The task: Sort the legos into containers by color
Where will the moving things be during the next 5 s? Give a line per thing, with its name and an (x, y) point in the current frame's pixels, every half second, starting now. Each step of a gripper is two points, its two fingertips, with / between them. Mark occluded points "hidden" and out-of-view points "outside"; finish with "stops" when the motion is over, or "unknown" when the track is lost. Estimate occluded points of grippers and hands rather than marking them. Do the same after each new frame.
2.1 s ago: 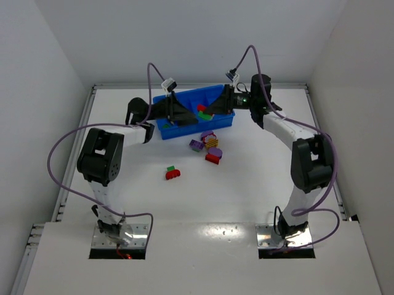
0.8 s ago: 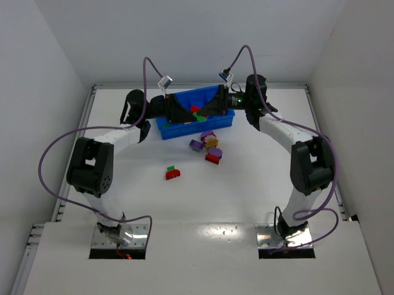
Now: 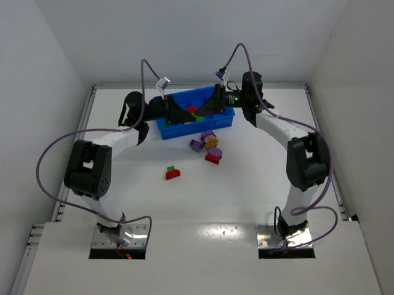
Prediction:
small red brick: (194, 111) (211, 94) (218, 99) (223, 100) (220, 91) (209, 96) (201, 108) (203, 112) stops
flat green brick: (198, 117) (193, 129) (169, 96) hidden (163, 119) stops
robot's left gripper: (196, 118)/(196, 119) (190, 128)/(192, 130) (164, 98)/(170, 99) (158, 112)/(169, 113) (158, 103)/(176, 105) (149, 97)/(169, 99) (147, 102)/(166, 103) (155, 124)/(166, 136) (160, 157)/(154, 175) (172, 159)/(161, 172) (175, 159)/(163, 173)
robot's right gripper: (196, 111)/(197, 112) (211, 95)/(213, 96) (220, 101)/(223, 101) (224, 103)/(228, 102) (219, 93)/(224, 92) (202, 103)/(207, 101) (198, 110)/(208, 107) (196, 105)/(211, 99) (226, 115)/(241, 109) (239, 110)/(256, 105) (244, 111)/(261, 106)

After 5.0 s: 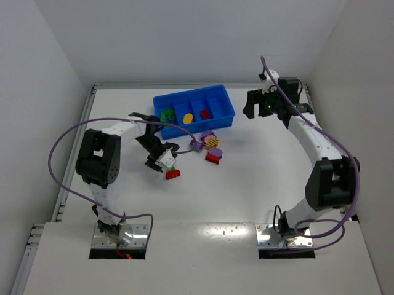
long rounded red brick: (173, 175) (173, 175) (173, 176) (182, 167) (193, 147) (201, 115) (206, 119) (209, 116) (214, 109) (217, 103) (213, 97)
small square green brick: (171, 168) hidden hidden hidden hidden (195, 119) hidden (194, 129) hidden hidden (171, 123)
robot's left gripper: (175, 159)/(163, 173) (175, 164)/(164, 176) (175, 170)/(166, 179) (174, 176)/(169, 181) (194, 134)/(193, 143) (197, 117)/(201, 123) (201, 119)/(205, 126) (189, 126)/(194, 132) (170, 103)/(176, 107) (168, 114)/(175, 116) (159, 100)/(178, 105)
robot's right gripper: (244, 111)/(261, 106) (247, 113)/(263, 109) (249, 115)/(265, 112) (250, 117)/(266, 114) (231, 116)/(241, 118) (211, 113)/(216, 115) (200, 119)/(203, 119) (206, 116)/(207, 116) (213, 102)/(216, 102) (213, 103)/(217, 103) (208, 98)/(212, 97)

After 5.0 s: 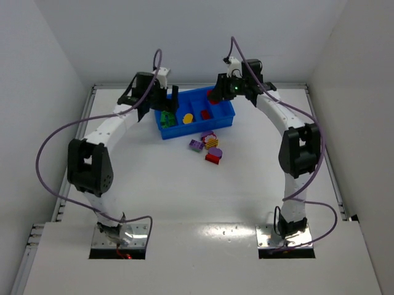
long rounded red brick: (213, 97) (202, 102) (198, 110) (199, 115) stops
purple rectangular brick: (196, 145) (196, 145) (196, 145) (196, 145) (196, 145) (196, 145) (196, 145) (197, 144) (198, 144) (200, 138) (201, 122)
small green brick: (196, 149) (196, 149) (196, 149) (196, 149) (196, 149) hidden hidden hidden hidden hidden (204, 127)
robot's left gripper: (159, 100)/(178, 105) (150, 85)/(170, 90) (147, 91)/(168, 97) (171, 114)/(181, 132) (190, 146)/(187, 164) (202, 135)/(199, 152) (203, 136)/(200, 152) (202, 137)/(200, 150) (199, 139)/(197, 151) (197, 142)/(196, 147) (200, 123)/(202, 127)
robot's right gripper: (208, 98)/(212, 97) (196, 106)/(200, 105) (194, 106)/(201, 104) (193, 106)/(207, 99) (242, 93)/(260, 87) (250, 111)/(267, 106) (251, 108)/(268, 104) (250, 108)/(267, 104) (250, 108)/(266, 104) (250, 108)/(266, 104) (236, 111)/(248, 109)

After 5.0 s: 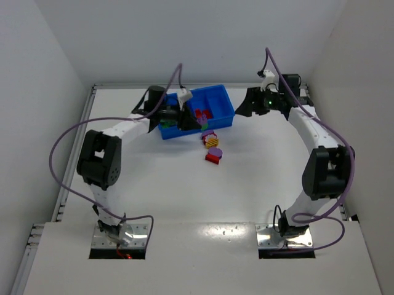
purple rectangular brick: (201, 121) (201, 97) (201, 97) (201, 99) (195, 96) (153, 78) (138, 81) (144, 90) (171, 90) (214, 90) (225, 107)
small green brick: (204, 127) (206, 103) (206, 103) (205, 104) (205, 105) (199, 107) (172, 108) hidden (172, 120) (172, 120) hidden
robot's left gripper: (200, 123)/(202, 127) (201, 101)/(202, 103) (201, 101)/(202, 104) (201, 104)/(202, 106) (199, 102)/(200, 104) (147, 79)/(152, 80) (135, 89)/(142, 90) (136, 95)/(143, 96) (166, 92)/(172, 94) (213, 93)/(218, 96) (223, 110)/(227, 112)
robot's right gripper: (236, 112)/(248, 109) (224, 107)/(226, 107) (211, 108)/(211, 106) (203, 107)/(203, 105) (203, 107)/(203, 106) (200, 105)/(202, 103) (170, 116)/(174, 114) (165, 120)/(175, 114) (198, 95)/(213, 87) (264, 115)/(284, 111) (274, 121)/(294, 118)

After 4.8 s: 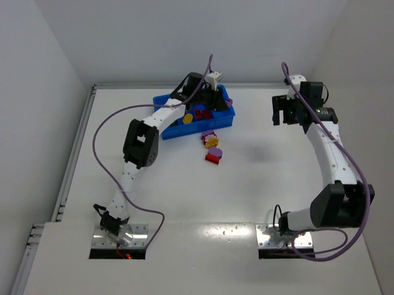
purple rectangular brick: (228, 103) (221, 115) stops
robot's left gripper: (224, 106)/(228, 108) (219, 107)/(229, 111) (207, 90)/(218, 95) (194, 122)/(200, 135) (179, 120)/(188, 130) (163, 120)/(174, 126) (156, 125)/(167, 130) (156, 125)/(167, 131) (157, 127)/(168, 132) stops
robot's right gripper: (274, 118)/(294, 115) (270, 123)/(289, 119) (248, 142)/(255, 129) (239, 150)/(242, 138) (234, 164)/(233, 149) (230, 148)/(221, 136) (226, 156)/(215, 145) (227, 162)/(215, 152) (222, 156)/(212, 146) (223, 157)/(213, 146) (225, 163)/(215, 152)

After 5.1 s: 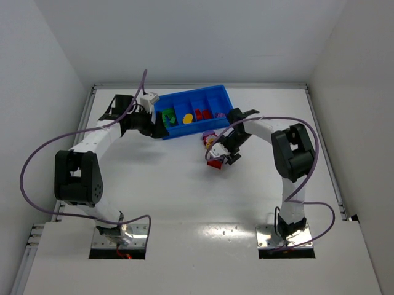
red and purple brick stack: (215, 161) (212, 154) (211, 155) (207, 147) (200, 141) (197, 141) (195, 142) stops
robot's left gripper: (158, 129)/(169, 134) (158, 129)/(169, 134) (158, 129)/(169, 134) (165, 138)/(174, 145) (184, 137)/(189, 148) (186, 134)/(190, 149) (189, 136)/(191, 152) (190, 139)/(191, 147) (190, 135)/(192, 142) (188, 139)/(190, 146) (188, 138)/(190, 145)
robot's right gripper: (225, 164)/(215, 153) (221, 163)/(212, 152) (218, 160)/(213, 154) (214, 156)/(211, 149) (204, 148)/(202, 141) (202, 150)/(200, 143) (199, 150)/(197, 143) (198, 149)/(195, 142) (195, 151)/(192, 136) (194, 146)/(192, 130) (193, 144)/(191, 129)

